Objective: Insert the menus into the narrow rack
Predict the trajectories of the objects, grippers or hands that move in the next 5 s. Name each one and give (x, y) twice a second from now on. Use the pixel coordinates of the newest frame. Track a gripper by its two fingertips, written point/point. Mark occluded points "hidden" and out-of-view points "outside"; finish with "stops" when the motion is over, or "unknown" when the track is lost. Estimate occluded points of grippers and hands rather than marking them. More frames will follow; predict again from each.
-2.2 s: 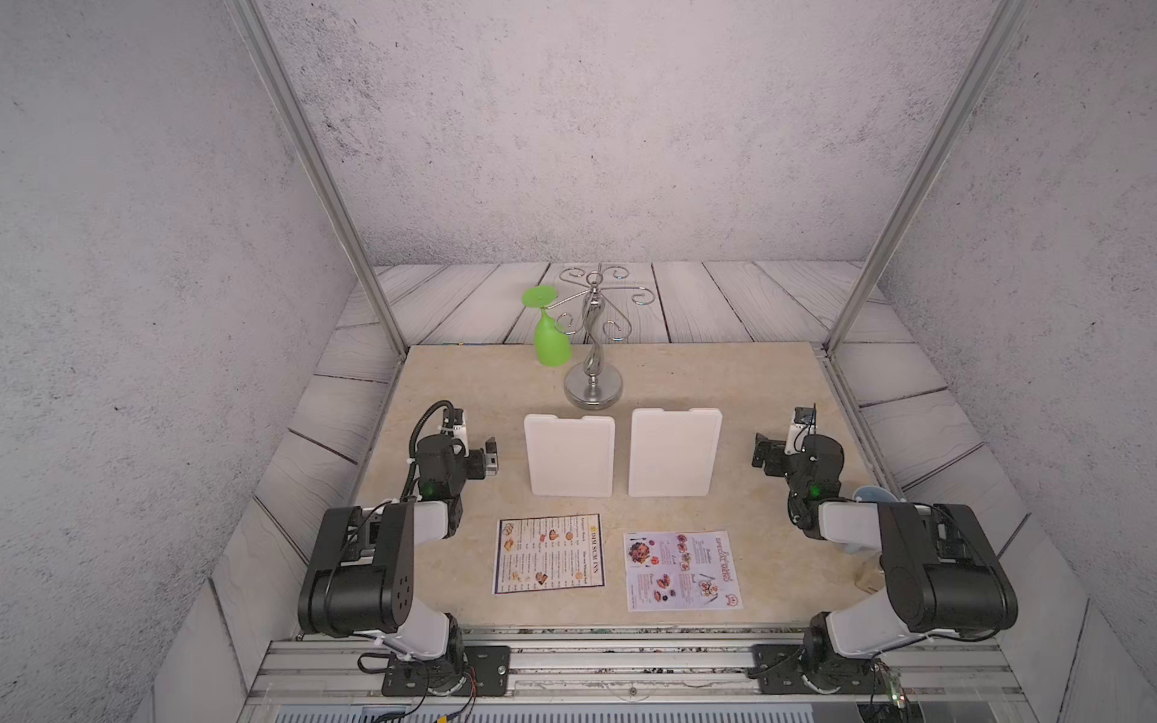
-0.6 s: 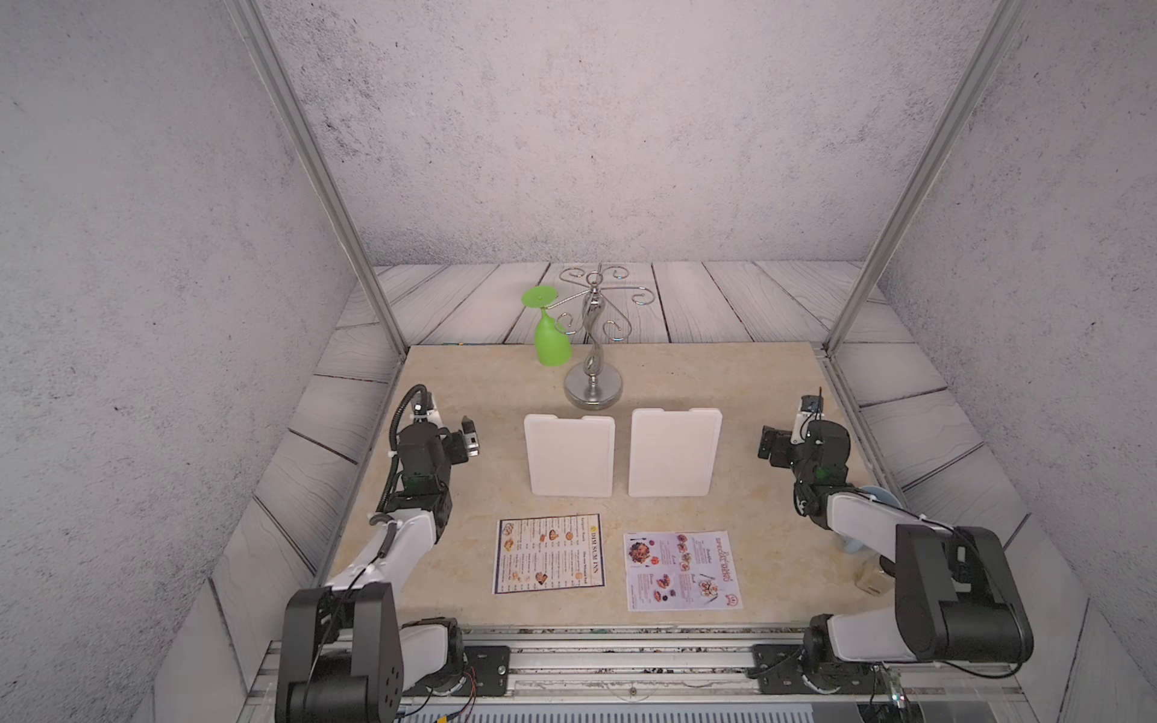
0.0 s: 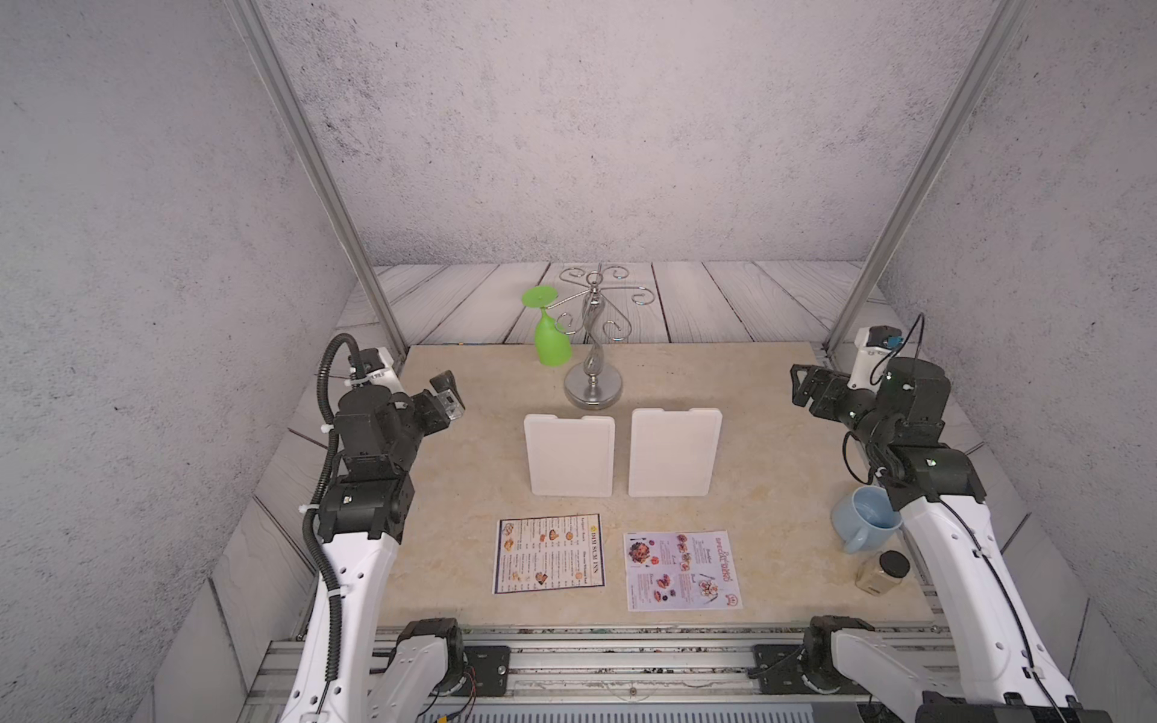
robot's left gripper: (400, 394)/(449, 375) (448, 461)/(493, 447) (487, 513)/(529, 505) (494, 549)/(533, 542) (495, 560)/(532, 554) (497, 565)/(533, 559) stops
robot's right gripper: (793, 368)/(838, 380) (747, 447)/(783, 457) (678, 504)/(711, 508) (612, 532)/(643, 531) (588, 536)/(617, 536) (581, 545)/(609, 546) (573, 545)/(600, 547) (572, 542)/(598, 545) (570, 536)/(596, 539) (584, 534)/(613, 537) (582, 536)/(611, 540)

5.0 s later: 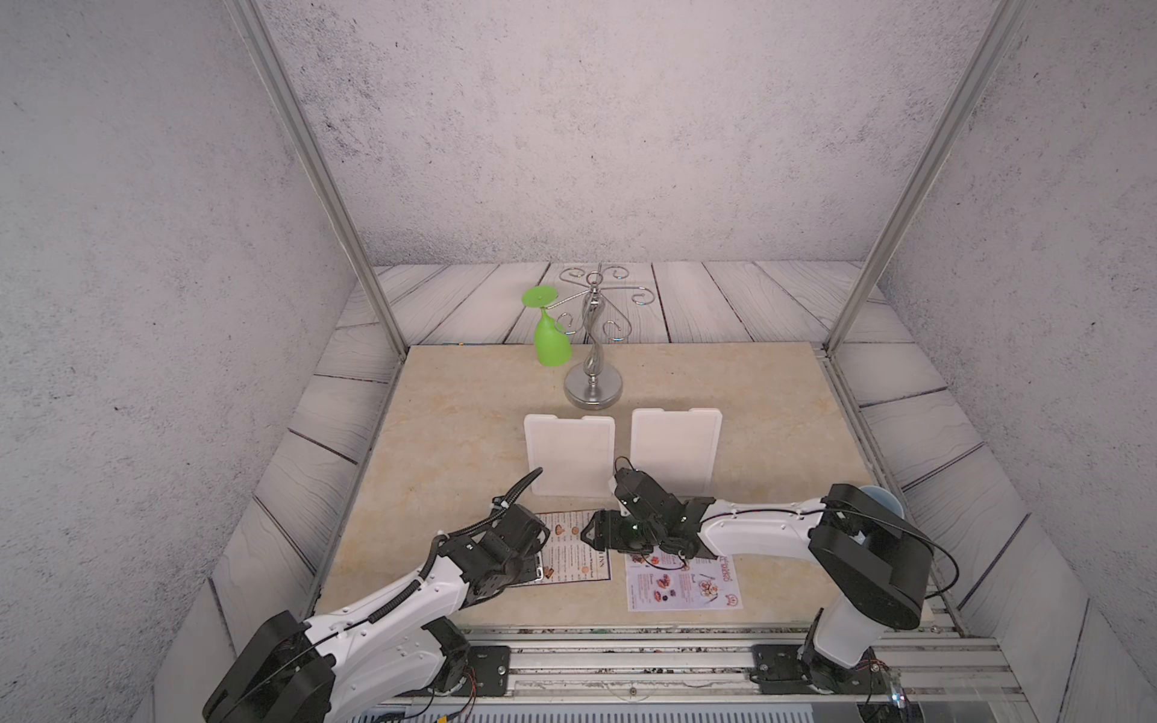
dark-bordered dim sum menu: (557, 548) (557, 546) (557, 546) (556, 546) (556, 546) (556, 545) (559, 543) (570, 537) (589, 517) (600, 492) (606, 479)
robot's left gripper: (504, 566)/(537, 560) (503, 566)/(537, 560) (504, 566)/(537, 560) (504, 566)/(537, 561) (504, 566)/(538, 560) (505, 566)/(539, 561) (505, 567)/(539, 561) (504, 551)/(539, 545) (505, 518)/(540, 516) (513, 482)/(548, 487) (528, 435)/(569, 454)
robot's right gripper: (582, 536)/(611, 540) (578, 539)/(606, 543) (578, 538)/(605, 542) (579, 534)/(604, 538) (575, 533)/(597, 537) (576, 536)/(588, 538) (588, 539)/(588, 539) (601, 532)/(601, 532) (613, 515)/(614, 515) (624, 497)/(624, 496) (626, 480)/(627, 480)

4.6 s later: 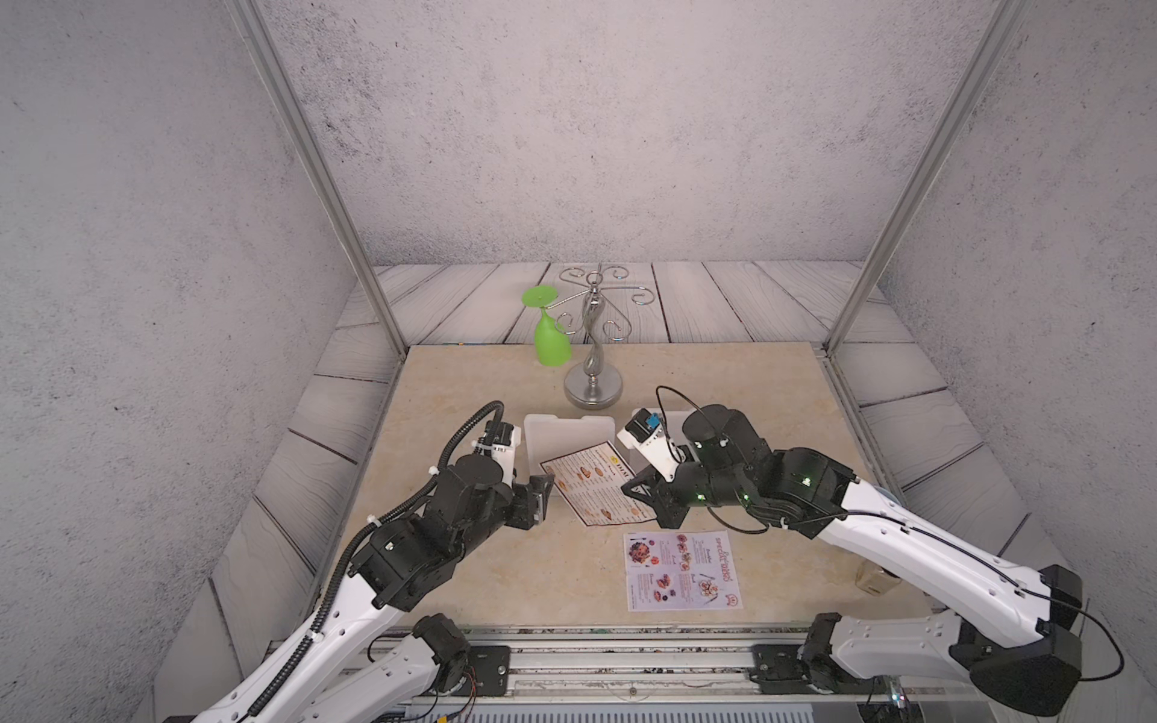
dark-bordered dim sum menu: (598, 486) (607, 477) (610, 467) (610, 462) (606, 457) (606, 453) (601, 450) (594, 443) (594, 422) (600, 409) (604, 407)
robot's left gripper: (516, 473)/(552, 479) (532, 429)/(572, 453) (565, 421)/(599, 461) (581, 418)/(606, 454) (591, 425)/(605, 448) (598, 435)/(603, 443) (600, 437)/(600, 437) (593, 428)/(594, 429) (585, 401)/(586, 402) (590, 392)/(591, 392) (589, 388)/(590, 389)
robot's right gripper: (623, 490)/(624, 489) (629, 477)/(630, 477) (632, 464)/(632, 463) (623, 461)/(623, 460) (627, 452)/(627, 452) (633, 446)/(633, 445) (632, 442)/(633, 441) (638, 409)/(650, 392) (645, 424)/(661, 401) (634, 429)/(646, 403) (625, 442)/(629, 416)

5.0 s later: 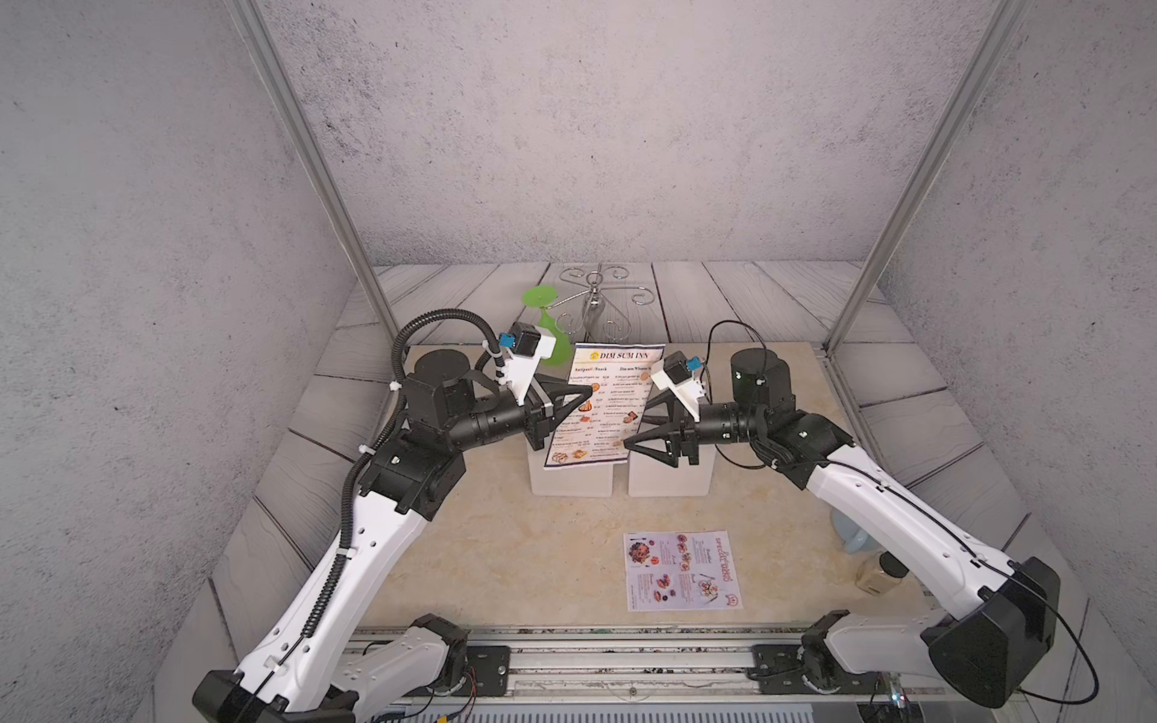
dark-bordered dim sum menu: (604, 407) (609, 405) (609, 404) (609, 403) (608, 398) (611, 380) (607, 362) (593, 346) (575, 341) (565, 348) (564, 351)
robot's left gripper: (589, 388)/(590, 389) (589, 384)/(590, 384) (591, 381)/(592, 382) (592, 382)/(592, 382) (588, 378)/(595, 385) (549, 377)/(576, 394) (519, 411)/(551, 419) (513, 435)/(544, 440) (513, 448)/(544, 451) stops
robot's right gripper: (625, 442)/(629, 416) (627, 447)/(628, 429) (624, 447)/(624, 437) (620, 445)/(620, 439) (618, 436)/(618, 435) (618, 422)/(618, 422) (617, 403)/(617, 403) (598, 384)/(598, 384) (579, 380)/(579, 379) (571, 385)/(571, 385) (570, 387)/(570, 386)

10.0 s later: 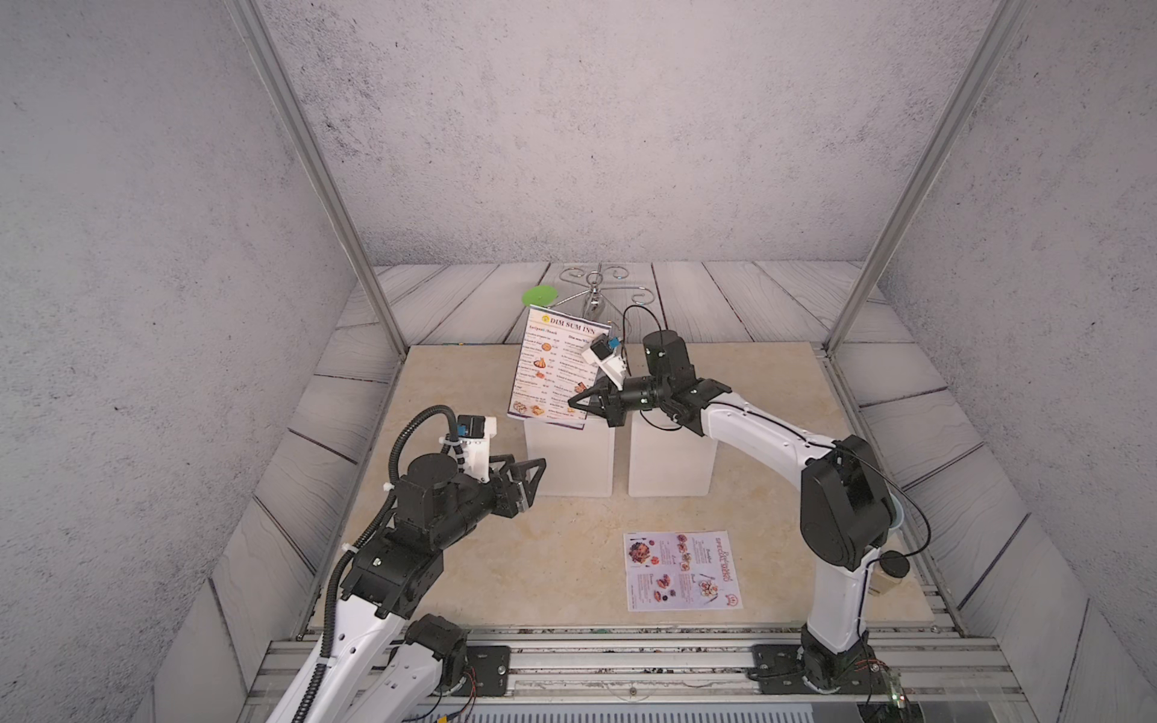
dark-bordered dim sum menu: (559, 369) (564, 367) (569, 373) (575, 376) (578, 377) (578, 379) stops
robot's left gripper: (513, 458)/(544, 462) (514, 458)/(544, 462) (514, 458)/(544, 462) (515, 458)/(545, 462) (515, 457)/(546, 461) (518, 456)/(549, 460) (521, 441)/(553, 446) (525, 408)/(556, 416) (520, 374)/(543, 383) (532, 364)/(549, 376) (537, 356)/(548, 364)
robot's right gripper: (568, 403)/(568, 403) (574, 404)/(574, 404) (580, 410)/(580, 409) (585, 411)/(585, 410) (587, 411)/(588, 410) (590, 415)/(590, 415) stops

